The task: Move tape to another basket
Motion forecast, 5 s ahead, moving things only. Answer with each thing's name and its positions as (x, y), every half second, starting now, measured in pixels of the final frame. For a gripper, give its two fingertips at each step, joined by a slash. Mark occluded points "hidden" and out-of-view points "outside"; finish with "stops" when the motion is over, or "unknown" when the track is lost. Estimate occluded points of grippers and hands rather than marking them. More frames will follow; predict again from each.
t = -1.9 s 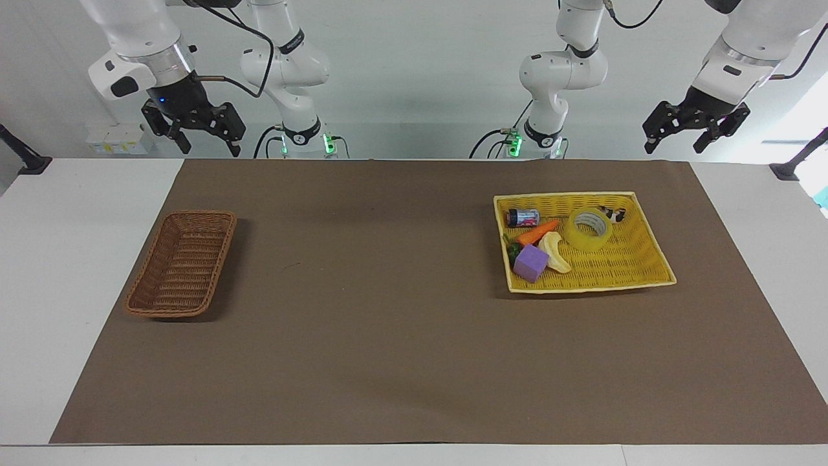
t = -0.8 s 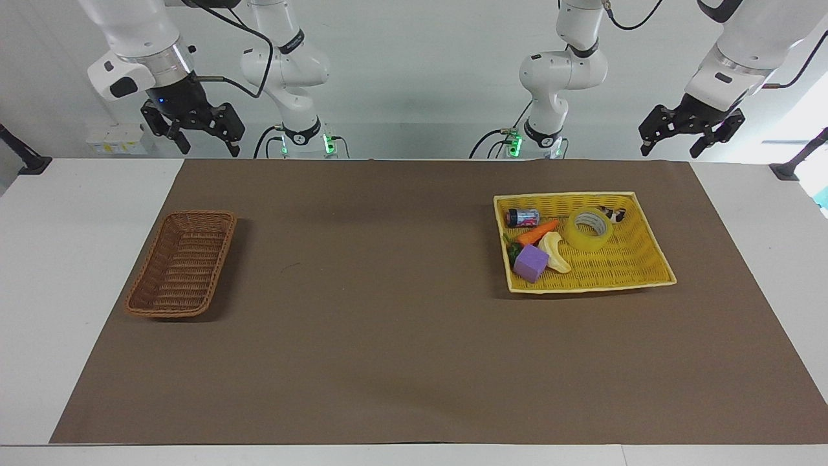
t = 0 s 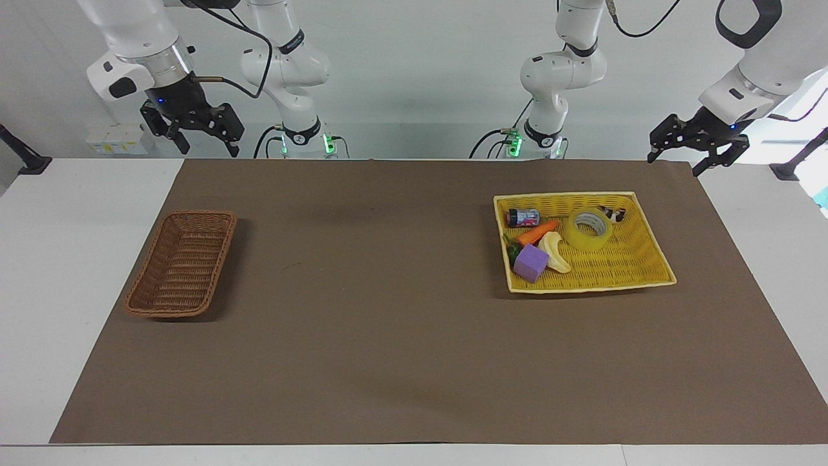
yellow tape roll: (587, 229) (587, 229) (587, 229) (588, 229) (595, 228) (618, 216) (630, 206) (558, 200) (484, 177) (435, 164) (408, 158)
robot's left gripper: (652, 162)/(694, 174) (633, 193)/(672, 204) (612, 214)/(647, 224) (599, 235)/(616, 239) (609, 235)/(616, 236) (633, 220)/(641, 221) (645, 205)/(653, 204) (571, 199)/(580, 197) (498, 176)/(507, 173) (444, 164)/(453, 163) (420, 158)/(429, 159)
robot's right gripper: (188, 151)/(234, 154) (188, 151)/(234, 154) (187, 151)/(233, 154) (188, 151)/(233, 154) (188, 150)/(233, 153) (200, 150)/(245, 151) (261, 152)/(304, 143) (315, 160)/(354, 148) (364, 172)/(395, 156) (382, 167)/(412, 148) (379, 166)/(406, 146)

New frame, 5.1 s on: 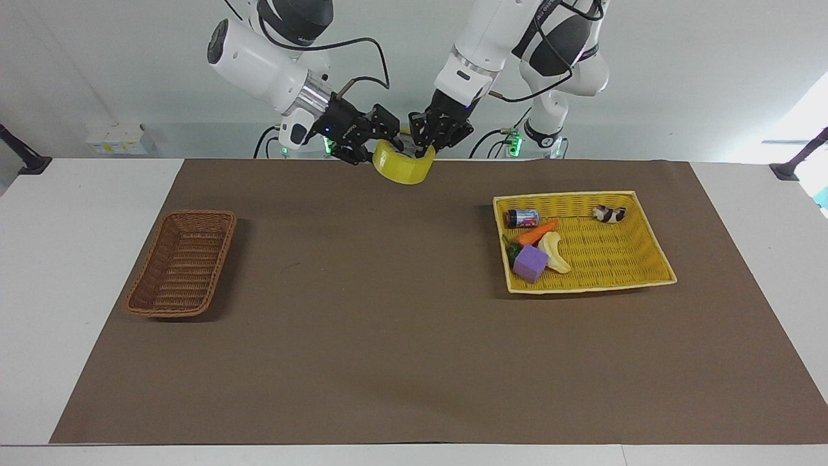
yellow tape roll: (404, 157) (395, 154) (336, 153) (233, 165) (197, 199) (183, 234) (180, 245) (184, 251) stops
robot's left gripper: (418, 159)/(427, 159) (412, 140)/(447, 145) (494, 157)/(530, 155) (603, 181)/(643, 182) (628, 166)/(673, 166) (633, 166)/(679, 169) stops
robot's right gripper: (383, 164)/(405, 148) (386, 164)/(388, 163) (338, 165)/(339, 164) (226, 175)/(227, 175) (194, 202)/(195, 202) (179, 242)/(180, 242) (173, 250)/(176, 250) (171, 254)/(187, 250) (134, 254)/(164, 245) (114, 248)/(157, 241) (161, 220)/(205, 221)

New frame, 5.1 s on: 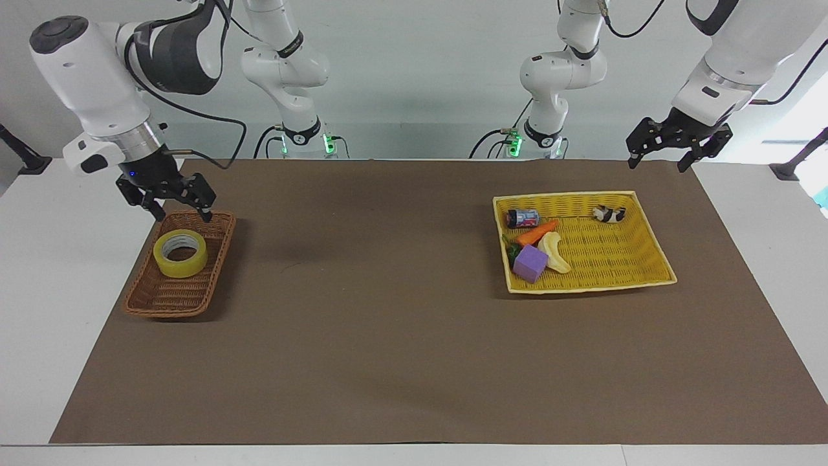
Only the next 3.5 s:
robot's right gripper: (166, 218)/(210, 219) (212, 198)/(255, 200) (197, 165)/(241, 167) (193, 147)/(237, 151) (186, 143)/(230, 147) stops

